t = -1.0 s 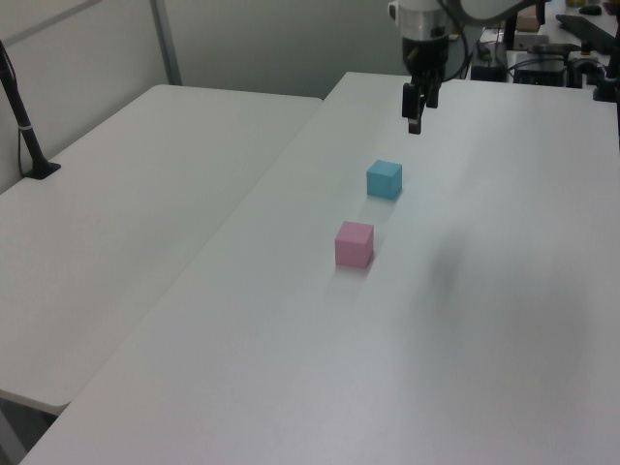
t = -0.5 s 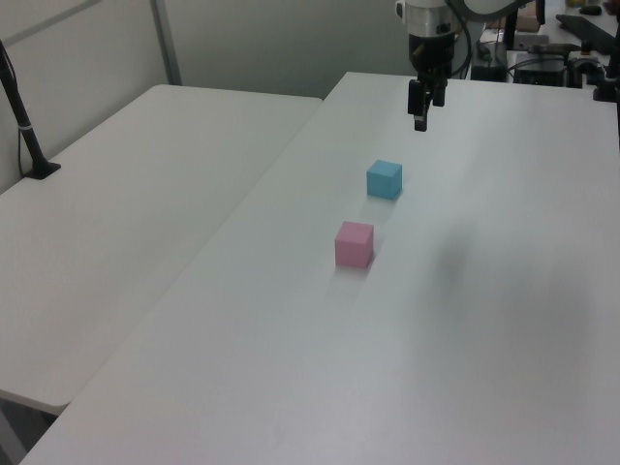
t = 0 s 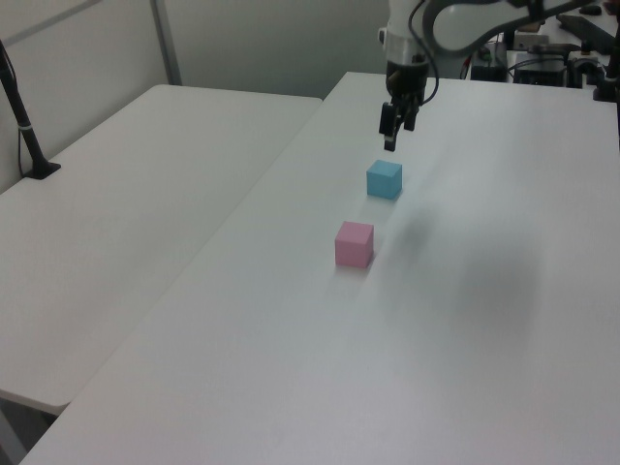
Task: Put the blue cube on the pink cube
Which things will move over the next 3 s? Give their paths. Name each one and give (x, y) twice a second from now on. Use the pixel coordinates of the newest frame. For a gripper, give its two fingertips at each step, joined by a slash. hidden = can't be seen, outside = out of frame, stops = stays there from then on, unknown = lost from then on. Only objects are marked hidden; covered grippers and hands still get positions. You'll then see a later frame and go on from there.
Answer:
blue cube: (385, 179) (385, 179) (381, 176) (369, 183) (356, 206) (354, 217) (354, 221)
robot gripper: (389, 150)/(409, 130) (376, 176)/(394, 156) (372, 182)/(387, 163) (361, 189)/(376, 169) (347, 212)/(364, 190) (345, 224)/(362, 201) (341, 227)/(364, 200)

